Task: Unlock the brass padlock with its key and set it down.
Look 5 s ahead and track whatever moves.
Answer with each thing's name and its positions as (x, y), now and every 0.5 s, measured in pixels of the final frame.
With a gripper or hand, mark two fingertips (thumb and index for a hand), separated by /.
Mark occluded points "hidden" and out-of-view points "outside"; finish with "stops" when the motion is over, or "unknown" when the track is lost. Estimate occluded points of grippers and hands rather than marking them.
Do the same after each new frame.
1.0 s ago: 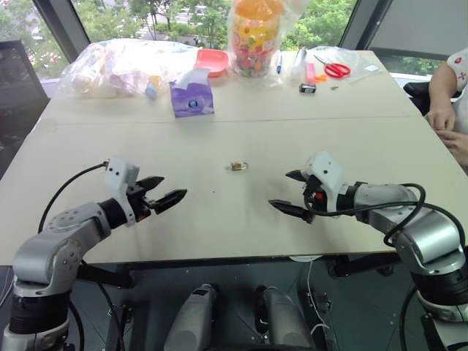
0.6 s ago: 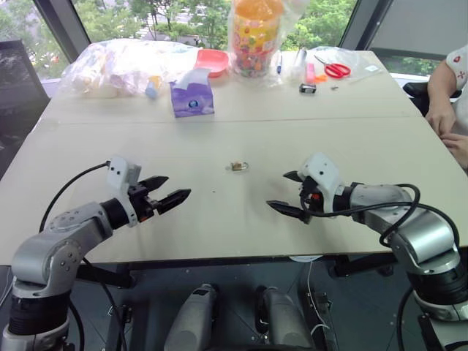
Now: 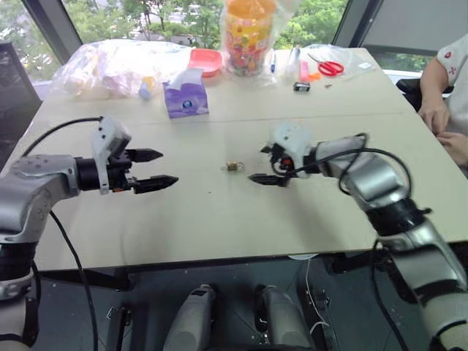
brass padlock with key: (233, 167) (230, 165) (219, 170) (214, 152) (210, 136) (209, 135) (207, 134) (209, 137) (210, 140) (210, 134) (207, 129)
left gripper: (163, 154)/(178, 178) (175, 172)/(192, 195) (167, 172)/(186, 194) (170, 150)/(187, 164) (182, 125)/(193, 132) (189, 127)/(195, 132) (195, 129)/(198, 132) (200, 133)/(201, 136) (203, 137)/(203, 140) (206, 131)/(208, 135) (209, 126)/(212, 131)
right gripper: (260, 151)/(248, 177) (233, 154)/(224, 179) (221, 165)/(216, 173) (216, 147)/(214, 157) (210, 129)/(211, 143) (208, 128)/(209, 142) (206, 127)/(207, 141) (208, 129)/(208, 144) (209, 132)/(209, 147) (209, 126)/(209, 141) (207, 122)/(207, 137)
hand on the left: (444, 131)/(436, 135) (439, 129)/(432, 132) (429, 125)/(423, 129) (433, 122)/(423, 127) (434, 121)/(424, 126) (436, 122)/(426, 127) (438, 124)/(429, 128) (441, 125)/(432, 130) stops
hand on the right: (446, 135)/(437, 135) (441, 132)/(431, 132) (431, 128)/(421, 131) (431, 126)/(420, 130) (430, 126)/(420, 129) (432, 127)/(422, 131) (434, 128)/(424, 132) (437, 130)/(426, 133) stops

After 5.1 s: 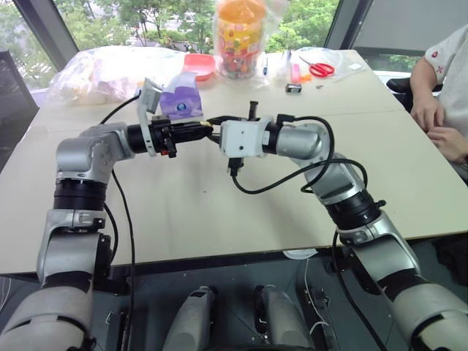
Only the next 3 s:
brass padlock with key: (207, 128) (207, 129) (208, 132) (206, 134) (207, 136) (214, 142) (250, 176)
left gripper: (210, 125)/(213, 130) (209, 126)/(211, 131) (209, 129)/(212, 135) (208, 130)/(211, 137) (208, 130)/(211, 137) (214, 134)/(218, 141) (252, 170)/(254, 174)
right gripper: (206, 121)/(207, 136) (222, 100)/(212, 141) (238, 89)/(214, 127) (236, 96)/(213, 131) (238, 102)/(216, 134) (245, 117)/(224, 147) (282, 167)/(264, 195)
hand on the right: (437, 130)/(427, 133) (439, 132)/(429, 135) (438, 132)/(428, 135) (438, 132)/(428, 135) (439, 133)/(429, 135) (442, 133)/(431, 136) (446, 136)/(437, 139)

